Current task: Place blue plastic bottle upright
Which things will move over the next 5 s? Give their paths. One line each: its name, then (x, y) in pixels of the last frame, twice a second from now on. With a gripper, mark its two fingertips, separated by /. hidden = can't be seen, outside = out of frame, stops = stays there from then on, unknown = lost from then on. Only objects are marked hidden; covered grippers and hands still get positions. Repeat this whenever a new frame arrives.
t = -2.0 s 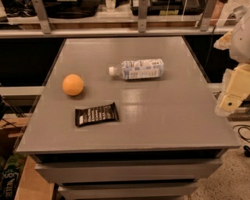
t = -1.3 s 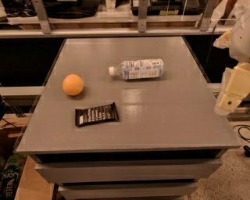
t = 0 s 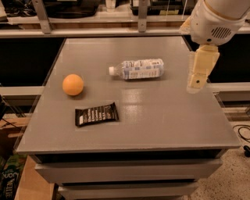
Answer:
clear plastic water bottle: (139, 70) (139, 70) (139, 70) (139, 70) (139, 70) (139, 70) (139, 70) (139, 69) (138, 69) (138, 66) (136, 60)
robot gripper: (193, 91)/(181, 30) (181, 82)/(167, 25) (166, 75)/(149, 23) (152, 74)/(138, 27) (144, 77)/(132, 34) (139, 81)/(131, 41) (138, 85)/(131, 48) (136, 85)/(131, 55) (135, 81)/(131, 61) (133, 77)/(131, 60) (130, 71)/(129, 54)

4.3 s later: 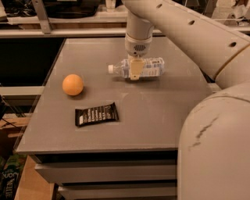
clear plastic water bottle: (138, 68) (136, 62) (134, 56) (134, 52) (134, 54) (133, 53) (131, 51) (129, 50) (126, 50) (121, 52) (118, 53)
robot gripper: (134, 79)/(132, 62) (131, 73)/(130, 56) (128, 67)/(128, 50) (127, 63)/(127, 46) (126, 64)/(127, 47) (122, 63)/(124, 47) (119, 61)/(123, 44) (116, 58)/(122, 42) (114, 58)/(120, 43) (109, 58)/(118, 44) (107, 59)/(116, 45)

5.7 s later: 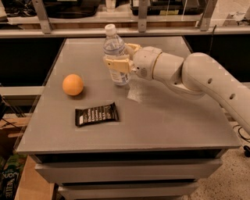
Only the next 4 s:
clear plastic water bottle: (117, 56) (117, 57) (118, 58) (118, 59) (118, 58) (121, 58) stops
robot gripper: (105, 60)/(116, 46) (105, 61)/(116, 48) (106, 61)/(117, 49) (107, 62)/(118, 49) (107, 61)/(118, 49) (104, 71)/(131, 44) (104, 74)/(137, 42) (109, 78)/(140, 44) (114, 81)/(143, 46)

